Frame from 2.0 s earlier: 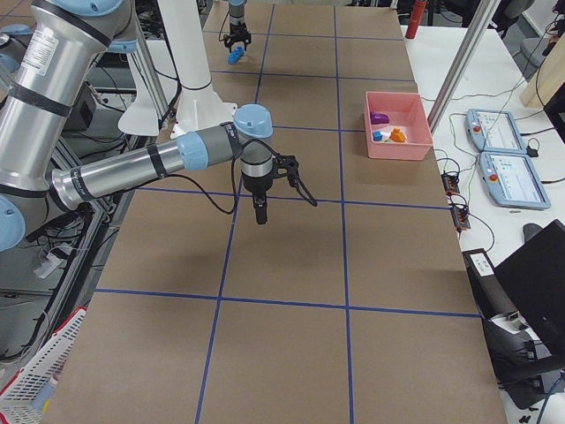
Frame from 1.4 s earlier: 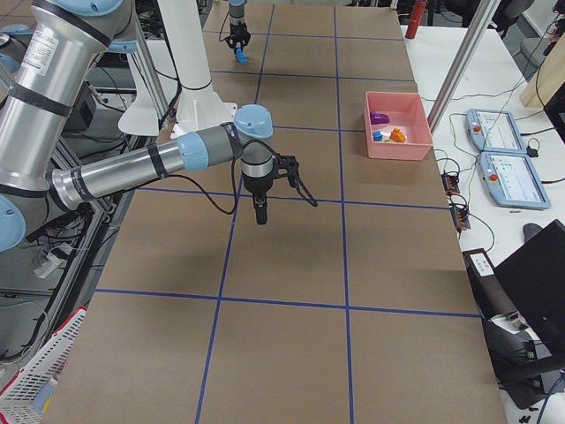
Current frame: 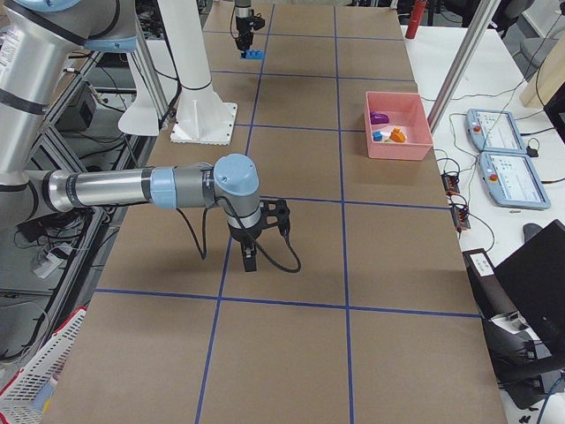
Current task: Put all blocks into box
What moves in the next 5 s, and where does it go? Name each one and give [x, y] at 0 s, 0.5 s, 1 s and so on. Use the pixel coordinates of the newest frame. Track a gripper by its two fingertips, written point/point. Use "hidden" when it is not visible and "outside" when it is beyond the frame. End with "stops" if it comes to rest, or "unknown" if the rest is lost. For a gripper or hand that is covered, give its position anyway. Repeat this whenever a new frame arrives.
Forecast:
long blue block: [252, 55] [273, 58] [294, 61] [325, 68] [359, 76] [382, 87] [388, 102] [387, 120] [383, 133] stops
robot's left gripper: [248, 57]/[244, 59] [263, 54]/[261, 56] [286, 61]/[284, 64] [315, 75]/[315, 78] [350, 84]/[351, 88] [376, 88]/[378, 93] [383, 97]/[386, 101] [380, 94]/[388, 103] [375, 86]/[381, 95] [351, 58]/[351, 67] [337, 29]/[332, 38]
robot's right gripper: [250, 238]/[252, 267] [250, 253]/[252, 283] [271, 249]/[273, 279] [275, 248]/[277, 278] stops

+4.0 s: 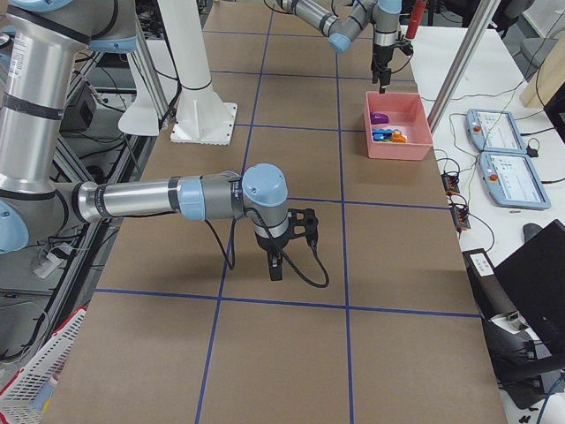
robot's left gripper: [374, 85]/[380, 94] [351, 57]/[350, 66] [337, 28]/[332, 37] [329, 4]/[324, 12] outside stops

